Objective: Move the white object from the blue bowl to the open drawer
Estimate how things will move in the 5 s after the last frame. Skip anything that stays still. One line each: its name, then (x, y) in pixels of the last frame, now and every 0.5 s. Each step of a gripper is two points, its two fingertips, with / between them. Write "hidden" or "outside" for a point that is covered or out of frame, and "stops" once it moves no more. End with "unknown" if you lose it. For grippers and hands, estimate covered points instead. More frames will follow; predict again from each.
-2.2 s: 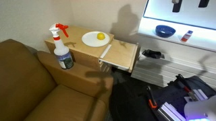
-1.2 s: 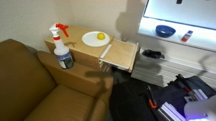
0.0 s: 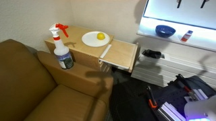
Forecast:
gripper: (200, 8)/(179, 8) (197, 10)/(179, 9) (182, 14)/(172, 11) (180, 14)/(171, 11) (182, 15)/(174, 10) (182, 14)/(174, 9) (179, 19)/(169, 15) (177, 21)/(168, 17) (173, 24)/(163, 21) (172, 26)/(163, 23) (171, 28)/(162, 25)

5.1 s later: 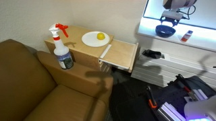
small white object: hidden hidden hidden hidden hidden hidden hidden (166, 30) (165, 26) (164, 21) (153, 25)
gripper: (171, 28)/(161, 26) (170, 29)/(161, 26) (169, 30)/(160, 27) (169, 31)/(160, 28) (169, 33)/(160, 30) (167, 36)/(159, 33) (166, 35)/(161, 34) (168, 32)/(163, 30) (171, 21)/(166, 19) (166, 23)/(161, 21) (160, 25)/(155, 24)

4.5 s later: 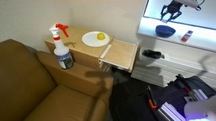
small white object: (164, 21) (153, 25) (142, 28) (136, 32) (134, 39) (131, 46) (127, 49) (124, 53) (123, 56) (124, 58) (125, 59)
gripper: (166, 23)/(161, 21) (158, 26)/(153, 24) (140, 31)/(135, 30) (139, 32)/(134, 31) (134, 41)/(129, 42) (134, 45)/(129, 46) (127, 48)/(122, 49) (126, 51)/(121, 52) (123, 55)/(118, 56) (127, 57)/(123, 59) (126, 58)/(121, 59)

